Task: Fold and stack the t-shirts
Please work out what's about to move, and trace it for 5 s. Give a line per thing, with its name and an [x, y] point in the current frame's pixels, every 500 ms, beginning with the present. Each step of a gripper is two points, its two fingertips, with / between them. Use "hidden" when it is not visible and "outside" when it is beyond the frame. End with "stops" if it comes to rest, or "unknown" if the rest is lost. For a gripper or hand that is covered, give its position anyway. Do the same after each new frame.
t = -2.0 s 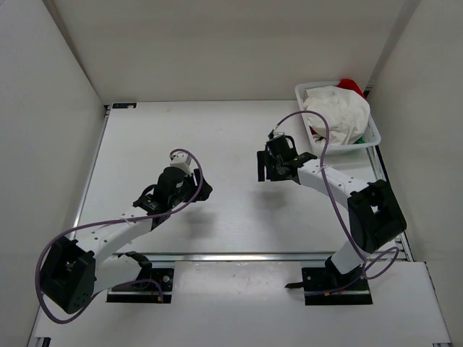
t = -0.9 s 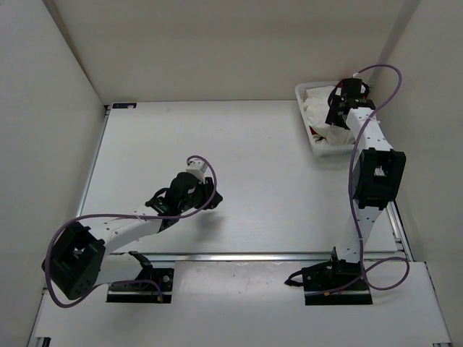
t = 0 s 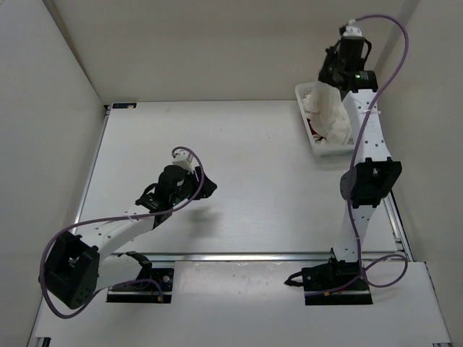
white t-shirt: [333, 113] [280, 110] [268, 159] [262, 180] [261, 181] [261, 181] [264, 181] [223, 126] [182, 152] [196, 162] [210, 168]
robot's left gripper: [206, 186]/[216, 185] [176, 168]/[188, 163] [177, 180]/[189, 173] [200, 177]/[215, 172] [216, 172]/[233, 168] [238, 169]/[242, 168] [230, 150]/[230, 150] [158, 67]/[158, 67] [169, 44]/[169, 44] [193, 148]/[205, 144] [157, 188]/[172, 180]
robot's right gripper: [319, 73]/[322, 74] [319, 17]/[322, 16] [288, 132]/[290, 133] [289, 126]/[304, 129] [259, 215]/[272, 214] [249, 208]/[252, 209] [262, 161]/[264, 161] [237, 99]/[239, 98] [275, 128]/[277, 128] [282, 154]/[283, 155] [293, 169]/[294, 170]

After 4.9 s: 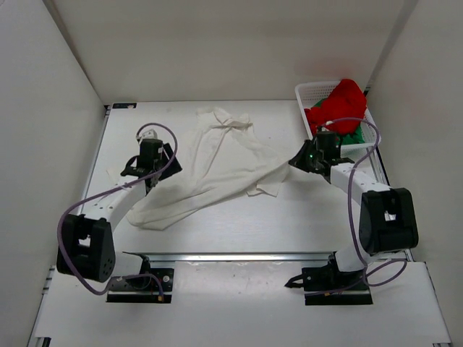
white t-shirt: [209, 168] [213, 166] [217, 160] [220, 157] stops
robot's left gripper: [163, 172]/[178, 165] [181, 175]/[181, 175] [186, 142]/[191, 139] [145, 174]/[150, 168] [140, 172]/[145, 166] [141, 178]/[145, 172] [144, 175]/[146, 172] [142, 173]/[145, 168] [144, 167]/[144, 167] [153, 162]/[153, 162] [161, 174]/[161, 174]
robot's right gripper: [289, 162]/[291, 162] [293, 169]/[294, 170] [293, 173]/[295, 174] [283, 175]/[284, 176] [282, 175]/[283, 176] [281, 175]/[283, 176] [281, 175]/[283, 176] [279, 176]/[282, 177] [278, 176]/[282, 178] [281, 191]/[288, 194] [266, 197]/[275, 198]

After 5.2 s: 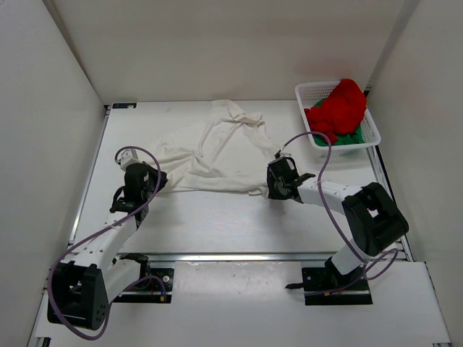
white t-shirt: [219, 157] [223, 151] [232, 145] [239, 137] [223, 83] [211, 108] [221, 162] [221, 160] [219, 152] stops
robot's left gripper: [164, 173]/[164, 173] [166, 146]/[166, 146] [98, 62]/[98, 62] [148, 105]/[148, 105] [112, 40]/[112, 40] [113, 121]/[113, 121] [130, 189]/[130, 189] [137, 172]/[137, 172] [135, 165]/[135, 165] [126, 165]/[130, 159] [158, 174]/[161, 170]
robot's right gripper: [270, 195]/[274, 195] [300, 169]/[302, 170] [337, 57]/[341, 57] [304, 70]/[306, 70] [320, 10]/[323, 10] [299, 119]/[301, 119] [302, 204]/[304, 205] [292, 162]/[294, 163] [283, 135]/[285, 136] [277, 125]/[283, 127] [297, 165]/[302, 167]

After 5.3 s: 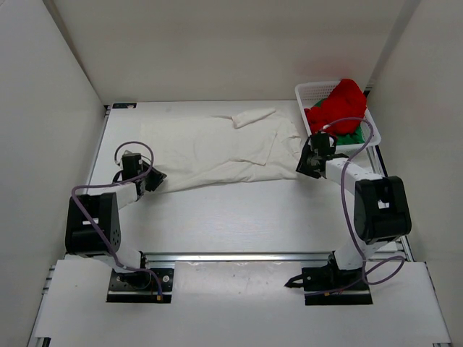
white t-shirt: [218, 150] [218, 153] [226, 160] [234, 167] [230, 169] stops
robot's left gripper: [162, 179]/[164, 175] [156, 188]/[157, 184] [144, 203]/[147, 197] [189, 175]/[193, 172] [166, 195]/[169, 191] [162, 195]/[165, 191] [174, 189]/[177, 185] [203, 192]/[207, 189] [196, 157]/[200, 154] [190, 159]/[193, 155] [185, 155]/[188, 151]
robot's right gripper: [299, 170]/[307, 172] [306, 181]/[308, 182] [314, 205]/[319, 209] [277, 183]/[285, 185] [269, 187]/[276, 189] [260, 191]/[266, 192] [252, 163]/[254, 163] [250, 174]/[257, 174] [272, 129]/[278, 130] [272, 124]/[282, 125] [268, 124]/[271, 124]

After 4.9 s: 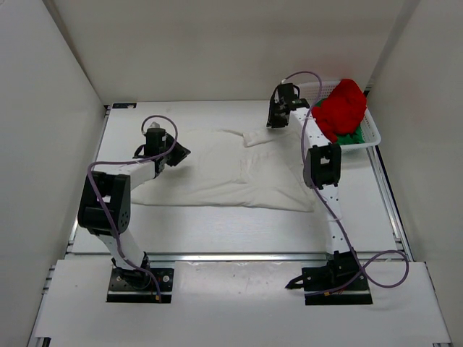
robot's left gripper: [185, 155]/[188, 151] [182, 153]/[185, 150] [186, 155]/[189, 152] [184, 155]/[187, 152] [179, 162]/[181, 158] [178, 158]/[180, 154] [178, 158]/[180, 154] [178, 155]/[181, 152] [175, 159]/[177, 155] [176, 153]/[178, 150] [177, 154]/[179, 151]
robot's right gripper: [268, 126]/[272, 126] [272, 122]/[280, 123] [276, 130]/[282, 131] [272, 127]/[275, 127] [283, 148]/[291, 147] [274, 116]/[284, 116] [269, 137]/[274, 137] [263, 139]/[267, 138] [270, 143]/[275, 142] [275, 157]/[281, 158] [271, 148]/[276, 149]

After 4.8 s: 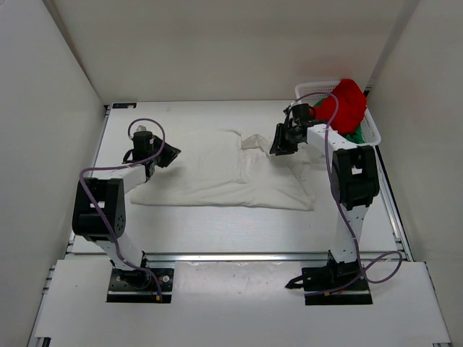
white t-shirt: [226, 169] [226, 169] [226, 169] [226, 169] [226, 168] [226, 168] [225, 170] [223, 172] [222, 175] [221, 179] [220, 182]
robot's left gripper: [176, 154]/[179, 151] [177, 154]/[179, 151] [177, 154]/[179, 150] [170, 147]/[173, 143] [150, 133]/[154, 128] [147, 128]/[153, 123] [151, 127]/[151, 127] [151, 133]/[151, 133] [135, 133]/[135, 133] [135, 146]/[135, 146] [125, 169]/[129, 164]
robot's right gripper: [271, 153]/[276, 154] [273, 145]/[279, 146] [272, 150]/[278, 151] [272, 146]/[274, 147] [277, 119]/[279, 120] [277, 117]/[279, 117] [276, 119]/[278, 119] [287, 133]/[289, 133] [291, 144]/[293, 144] [300, 165]/[302, 165] [304, 196]/[309, 196]

